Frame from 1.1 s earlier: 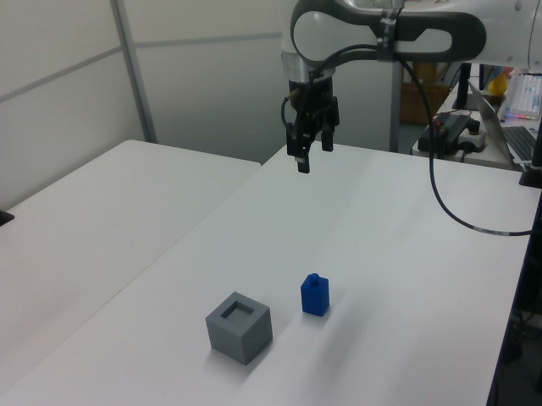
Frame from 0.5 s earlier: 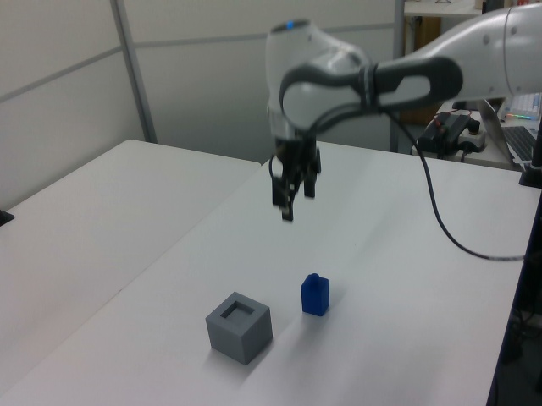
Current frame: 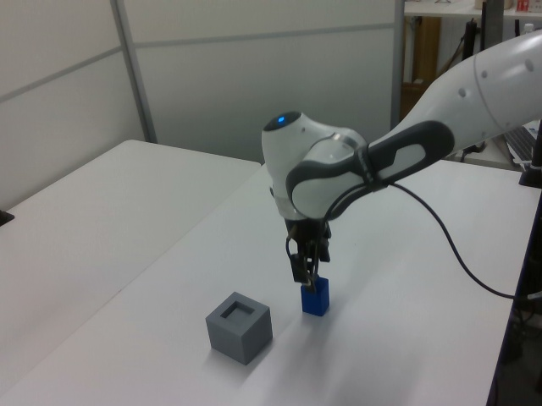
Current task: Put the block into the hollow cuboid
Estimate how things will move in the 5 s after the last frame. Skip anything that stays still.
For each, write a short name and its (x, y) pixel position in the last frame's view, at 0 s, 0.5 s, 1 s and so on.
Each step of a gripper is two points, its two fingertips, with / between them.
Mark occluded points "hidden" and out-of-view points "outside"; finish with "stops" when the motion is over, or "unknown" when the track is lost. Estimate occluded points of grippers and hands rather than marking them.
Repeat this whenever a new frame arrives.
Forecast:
blue block: (315, 295) (315, 295) (314, 296) (299, 262) (257, 266) (243, 294) (236, 297) (234, 300) (235, 302) (250, 298) (254, 297)
gray hollow cuboid: (240, 327) (240, 327) (240, 327) (240, 327) (240, 327) (240, 327) (240, 327) (240, 327) (242, 327) (254, 324) (258, 323)
gripper: (324, 261)/(310, 289) (323, 287)/(312, 310) (322, 285)/(314, 302) (308, 254)/(300, 268) (262, 255)/(249, 269) (254, 284)/(238, 298) (246, 286)/(229, 299) (244, 292)/(227, 305) (245, 292)/(228, 305) (260, 287)/(242, 300) (264, 287)/(246, 300)

